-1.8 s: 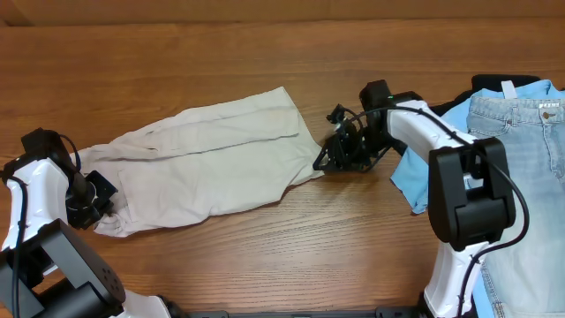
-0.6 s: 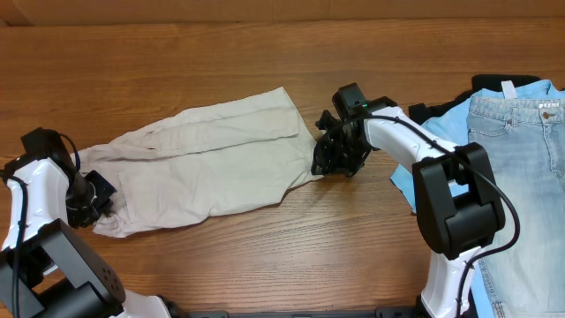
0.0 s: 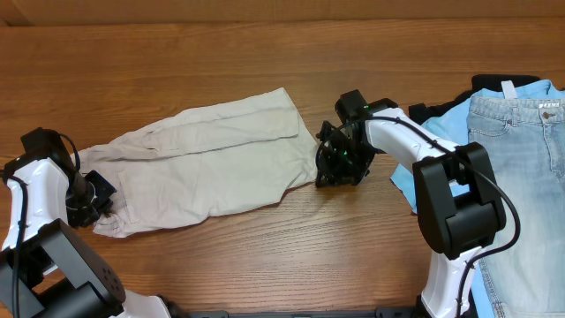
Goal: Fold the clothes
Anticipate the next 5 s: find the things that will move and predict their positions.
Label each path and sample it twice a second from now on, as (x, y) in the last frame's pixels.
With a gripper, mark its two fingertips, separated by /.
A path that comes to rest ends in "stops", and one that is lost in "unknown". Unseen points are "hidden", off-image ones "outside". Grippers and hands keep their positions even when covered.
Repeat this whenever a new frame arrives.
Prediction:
beige shorts: (203, 164) (203, 164) (208, 167) (217, 173) (217, 173) (217, 171) (216, 171) (215, 171) (215, 171) (215, 170) (216, 162)
robot's left gripper: (103, 215)/(107, 211) (103, 215)/(107, 211) (103, 215)/(107, 211) (94, 231)/(115, 212) (110, 212)/(111, 212) (107, 196)/(119, 185) (121, 186)/(122, 185) (166, 171)/(166, 171) (169, 172)/(171, 172) (210, 158)/(211, 157) (207, 125)/(211, 124)
robot's right gripper: (319, 188)/(331, 186) (313, 183)/(320, 182) (335, 188)/(335, 188) (354, 184)/(363, 183) (316, 148)/(316, 148) (273, 142)/(274, 142) (307, 110)/(307, 110) (283, 158)/(283, 158) (298, 106)/(298, 106) (275, 142)/(275, 142) (288, 121)/(288, 121)

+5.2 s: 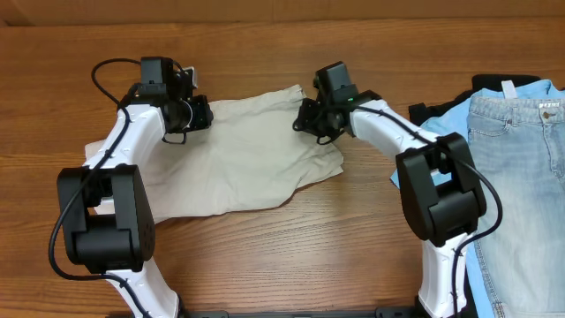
beige shorts: (217, 157) (226, 164) (229, 166) (233, 167) (232, 170) (230, 173) (227, 177) (214, 174) (194, 167) (206, 169) (207, 170)
robot's left gripper: (205, 117)/(212, 116) (180, 151)/(191, 149) (126, 161)/(165, 149) (112, 183)/(144, 161) (116, 204)/(147, 181) (121, 188)/(152, 168) (148, 187)/(150, 185) (87, 120)/(91, 119) (155, 129)/(159, 128) (209, 145)/(241, 144) (172, 127)/(197, 124)
robot's right gripper: (297, 125)/(299, 126) (315, 184)/(319, 185) (332, 185)/(334, 185) (318, 166)/(325, 166) (307, 167)/(315, 167) (306, 166)/(314, 166) (308, 168)/(313, 168) (327, 163)/(331, 164) (339, 159)/(343, 160) (338, 159)/(343, 160) (310, 150)/(312, 151)

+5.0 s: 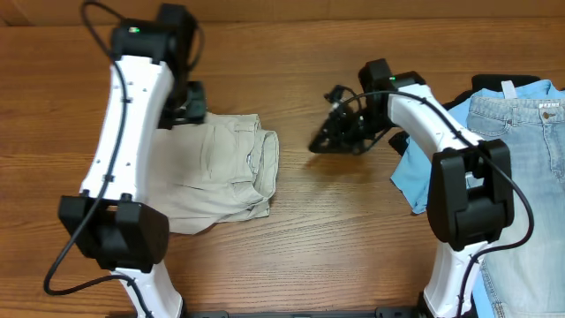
beige shorts: (207, 170) (207, 170) (205, 170) (217, 167) (230, 164) (279, 153) (295, 150) (258, 153) (254, 151) (261, 147) (268, 144)
robot's left gripper: (172, 127)/(197, 124) (180, 186)/(189, 184) (161, 177)/(173, 174) (176, 134)/(176, 134) (171, 149)/(185, 145) (175, 151)/(195, 145) (251, 164)/(251, 164) (203, 172)/(203, 172) (178, 108)/(195, 103) (203, 183)/(237, 167) (229, 162)/(233, 159)
robot's right gripper: (310, 150)/(312, 151) (245, 190)/(248, 190) (254, 205)/(255, 206) (237, 149)/(238, 149) (251, 155)/(252, 155) (336, 148)/(336, 148) (338, 140)/(338, 140) (315, 140)/(316, 140) (289, 168)/(290, 168) (303, 158)/(306, 159) (300, 163)/(303, 164)

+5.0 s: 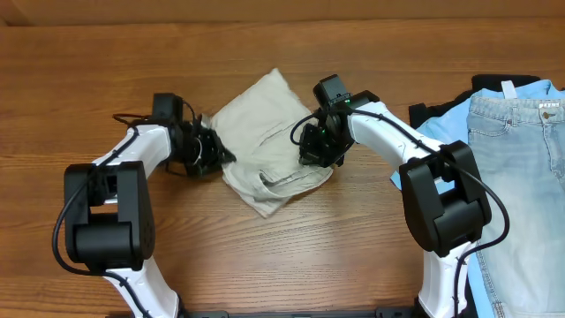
beige shorts: (268, 144) (266, 139) (270, 138) (236, 125) (144, 95) (115, 94) (111, 99) (108, 104) stops
robot's left gripper: (229, 162)/(233, 159) (212, 162)/(239, 141) (230, 153)/(248, 138) (228, 158)/(230, 157) (117, 106)/(119, 104) (77, 114)/(78, 99) (106, 162)/(118, 138) (113, 140)/(135, 120) (154, 97)/(205, 119) (166, 97)/(216, 119) (168, 96)/(217, 117)
robot's right gripper: (300, 163)/(303, 164) (294, 164)/(299, 166) (293, 162)/(299, 164) (299, 152)/(301, 152) (315, 137)/(318, 137) (316, 139)/(320, 139) (319, 144)/(322, 145) (328, 133)/(332, 133) (373, 130)/(425, 125) (383, 129)/(438, 126) (388, 112)/(444, 112)

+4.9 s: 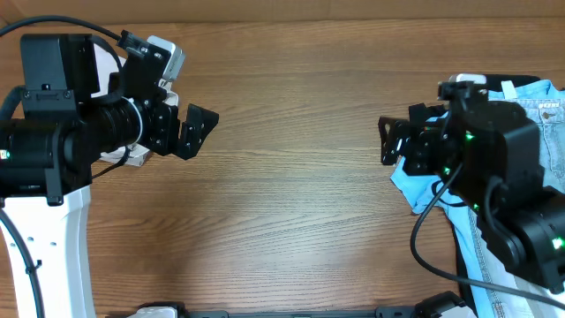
robot's left gripper: (168, 96)/(217, 118) (169, 96)/(217, 117) (169, 96)/(217, 118) (169, 96)/(217, 117) (169, 96)/(217, 117) (167, 96)/(216, 118) (110, 105)/(182, 131) (123, 165)/(187, 179) (155, 177)/(206, 187) (161, 183)/(209, 192) (161, 184)/(209, 192)
robot's right gripper: (380, 122)/(435, 122) (457, 124)/(511, 135) (404, 181)/(450, 174) (393, 186)/(436, 177) stops

